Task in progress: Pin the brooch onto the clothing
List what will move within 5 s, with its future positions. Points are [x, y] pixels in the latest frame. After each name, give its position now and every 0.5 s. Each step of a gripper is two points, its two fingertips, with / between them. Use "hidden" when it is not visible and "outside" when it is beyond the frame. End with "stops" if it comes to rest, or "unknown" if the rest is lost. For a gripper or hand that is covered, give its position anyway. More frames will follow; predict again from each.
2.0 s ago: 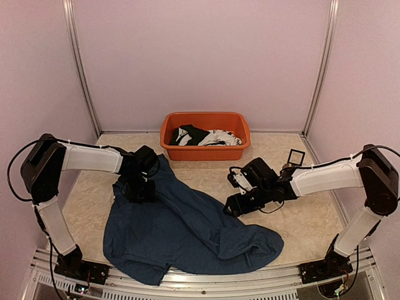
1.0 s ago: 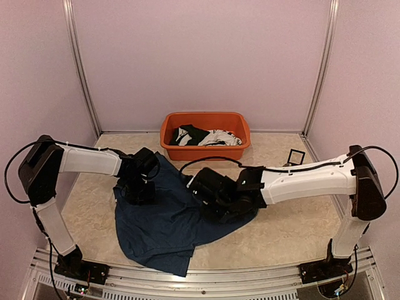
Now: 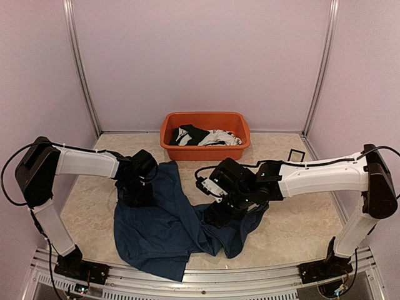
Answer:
robot's left gripper: [139, 206]/[151, 205] [139, 206]/[151, 205] [139, 206]/[151, 205] [138, 205]/[148, 204] [138, 204]/[142, 204] [135, 204]/[138, 204] [133, 205]/[139, 204] [134, 205]/[140, 205] [134, 206]/[140, 206] stops
robot's right gripper: [206, 221]/[219, 209] [198, 224]/[208, 215] [208, 219]/[208, 219] [254, 167]/[254, 167] [263, 184]/[263, 184] [230, 256]/[230, 256] [224, 263]/[229, 243] [232, 250]/[241, 236] [241, 244]/[242, 242] [237, 246]/[243, 238] [229, 249]/[235, 243]

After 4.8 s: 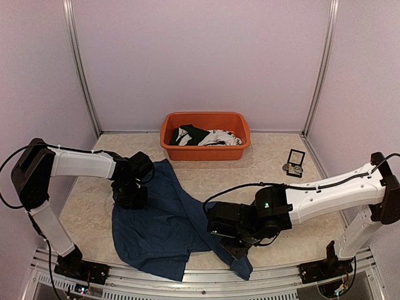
dark blue T-shirt: [171, 225] [171, 225] [171, 225] [171, 225] [175, 223] [189, 212] [188, 209] [184, 207] stops
robot's left gripper: [135, 208]/[141, 208] [135, 209]/[141, 209] [136, 209]/[142, 209] [136, 209]/[142, 209] [136, 209]/[142, 209] [139, 206]/[143, 207] [138, 199]/[140, 199] [124, 193]/[142, 196] [137, 196]/[161, 202] [145, 207]/[167, 214] [144, 211]/[165, 218]
robot's right gripper: [228, 247]/[234, 241] [231, 250]/[237, 245] [237, 248]/[242, 243] [238, 252]/[242, 248] [245, 217]/[245, 217] [274, 156]/[274, 156] [268, 146]/[269, 145] [258, 150]/[275, 140] [263, 187]/[280, 185] [263, 204]/[275, 204] [264, 200]/[270, 200]

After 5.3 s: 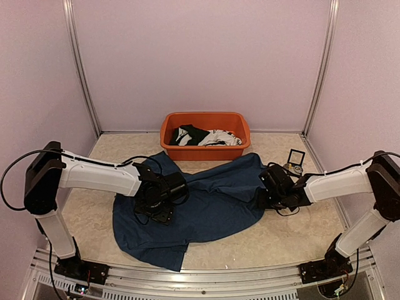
dark blue T-shirt: [182, 207] [186, 209] [192, 213] [198, 216] [199, 216] [198, 211] [194, 206] [194, 206] [194, 206] [197, 207] [201, 210]
robot's left gripper: [145, 210]/[165, 218] [143, 207]/[161, 214] [140, 208]/[159, 217] [125, 193]/[151, 197] [125, 202]/[134, 200] [127, 193]/[134, 192] [115, 188]/[133, 186] [123, 202]/[144, 199] [124, 228]/[141, 229] [127, 233]/[147, 237] [126, 236]/[152, 245]
robot's right gripper: [263, 199]/[264, 199] [268, 217]/[268, 217] [275, 249]/[276, 249] [247, 220]/[267, 220] [268, 182]/[273, 182] [258, 183]/[261, 184] [256, 177]/[262, 178] [243, 173]/[255, 171] [240, 217]/[250, 212] [250, 215]/[258, 213] [264, 222]/[273, 219]

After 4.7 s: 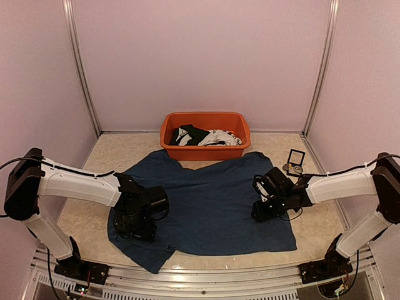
robot's left gripper: [126, 233]/[149, 239] [122, 234]/[149, 243] [129, 199]/[155, 213] [136, 217]/[152, 235] [141, 223]/[153, 239] [148, 230]/[152, 236] [151, 232]/[151, 232] [146, 220]/[152, 227] [151, 220]/[157, 229] [156, 230]/[156, 230] [154, 218]/[154, 219]
robot's right gripper: [253, 216]/[262, 214] [266, 223]/[275, 220] [253, 197]/[266, 187] [247, 224]/[258, 211] [247, 226]/[254, 211] [258, 233]/[260, 219] [255, 226]/[256, 222] [252, 220]/[254, 208] [254, 225]/[256, 214] [254, 221]/[254, 220] [255, 217]/[255, 217]

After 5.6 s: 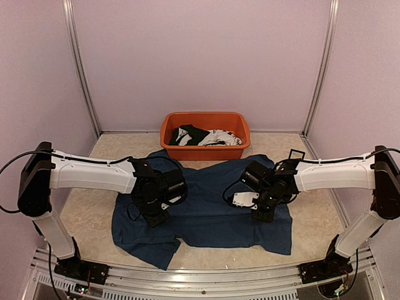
round brooch: hidden hidden hidden [287, 167] [287, 167] [287, 167] [287, 167] [286, 167] [269, 157] [251, 147] [222, 170]
robot's left gripper: [153, 218]/[154, 219] [143, 216]/[152, 227] [133, 184]/[156, 202] [122, 172]/[148, 184] [122, 172]/[149, 184] [122, 171]/[149, 184] [124, 172]/[150, 185] [124, 172]/[150, 185] [125, 172]/[151, 185] [162, 164]/[184, 188] [195, 165]/[210, 196]
robot's right gripper: [256, 213]/[256, 213] [256, 219]/[258, 208] [268, 188]/[283, 170] [298, 157]/[313, 157] [289, 158]/[299, 161] [288, 158]/[295, 161] [289, 162]/[293, 164] [290, 164]/[291, 165] [288, 159]/[288, 159] [261, 136]/[261, 136] [221, 169]/[221, 169]

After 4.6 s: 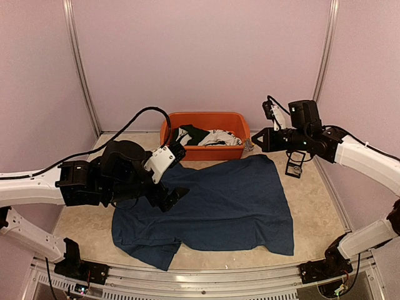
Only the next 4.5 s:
round brooch: [249, 145] [219, 175] [211, 183] [211, 181] [210, 181] [209, 181] [210, 180] [200, 179] [190, 183] [185, 187]
robot's left gripper: [167, 164]/[188, 190] [197, 165]/[211, 196] [206, 166]/[219, 196] [207, 172]/[217, 194] [207, 172]/[216, 192] [208, 174]/[215, 189] [208, 175]/[214, 188] [205, 174]/[212, 186] [192, 173]/[197, 189] [191, 180]/[193, 199]
robot's right gripper: [253, 139]/[253, 139] [218, 172]/[218, 172] [212, 177]/[212, 177] [211, 172]/[211, 172] [210, 173]/[210, 173] [210, 174]/[210, 174] [209, 175]/[209, 175] [208, 180]/[223, 171] [210, 178]/[216, 175] [204, 181]/[199, 182]

